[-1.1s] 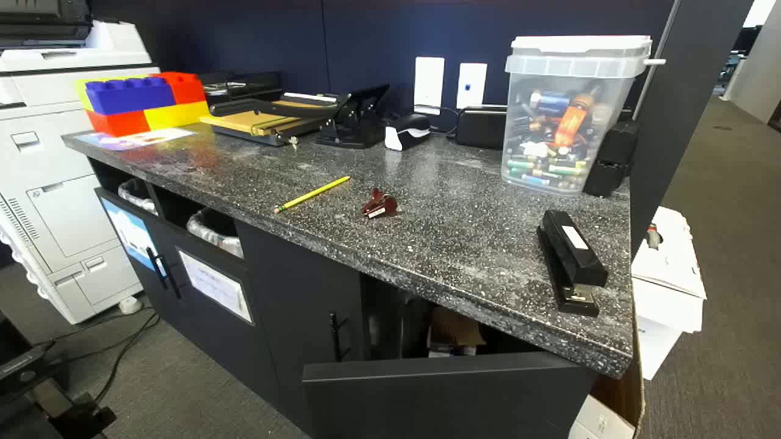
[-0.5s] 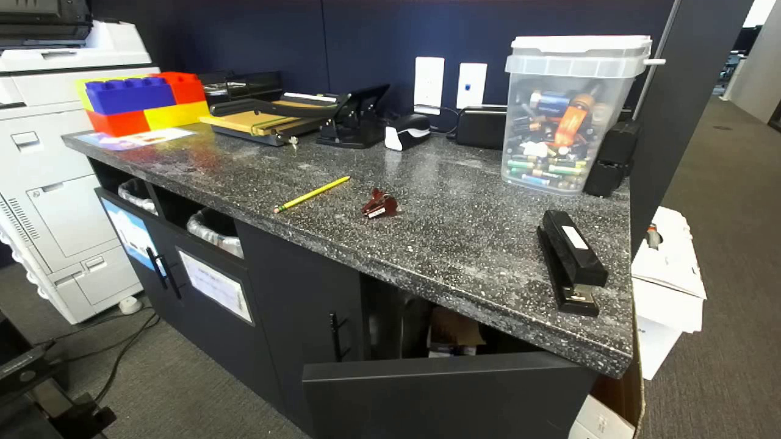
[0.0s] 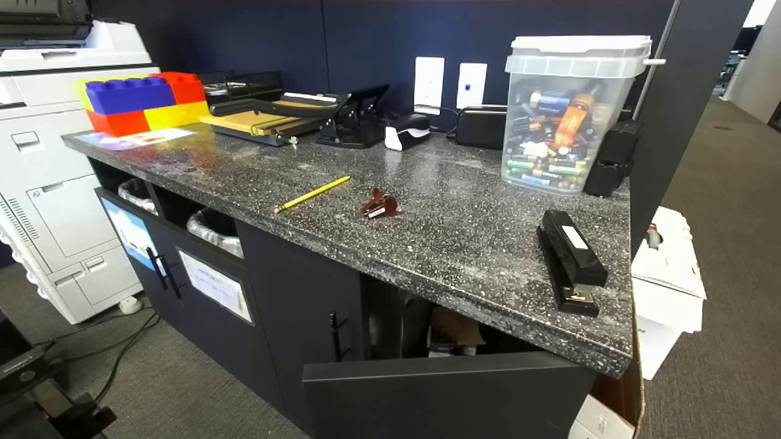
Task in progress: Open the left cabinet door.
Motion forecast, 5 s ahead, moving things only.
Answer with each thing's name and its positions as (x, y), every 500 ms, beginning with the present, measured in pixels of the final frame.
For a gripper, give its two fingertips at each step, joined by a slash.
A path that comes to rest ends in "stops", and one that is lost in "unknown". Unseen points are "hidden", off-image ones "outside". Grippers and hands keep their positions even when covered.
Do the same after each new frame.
gripper: outside outside (94, 280)/(71, 242) (195, 299)/(168, 269) (262, 324)/(236, 297) (300, 330)/(275, 305) (325, 333)/(303, 305) (334, 331)/(313, 302) (338, 326)/(317, 298) (339, 322)/(327, 306) (349, 319)/(345, 315)

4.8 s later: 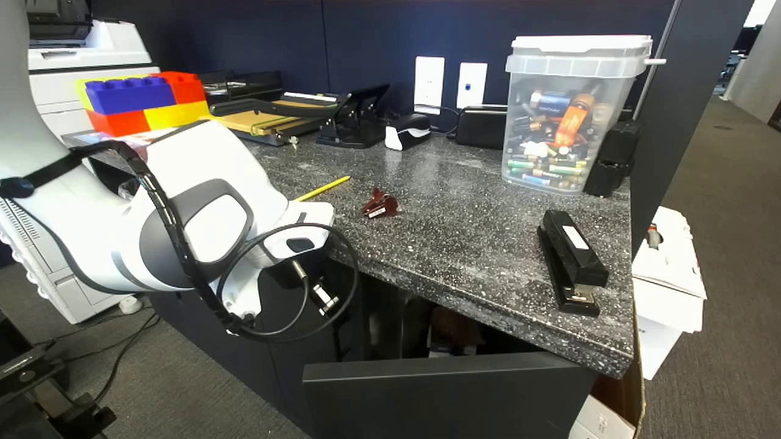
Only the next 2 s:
black cabinet door: (310, 340) (309, 341) (298, 345) (278, 353) (271, 355)
gripper: (348, 320)/(342, 313) (347, 321)/(344, 317) (331, 332)/(328, 329) (272, 362)/(268, 358) (257, 367)/(253, 360)

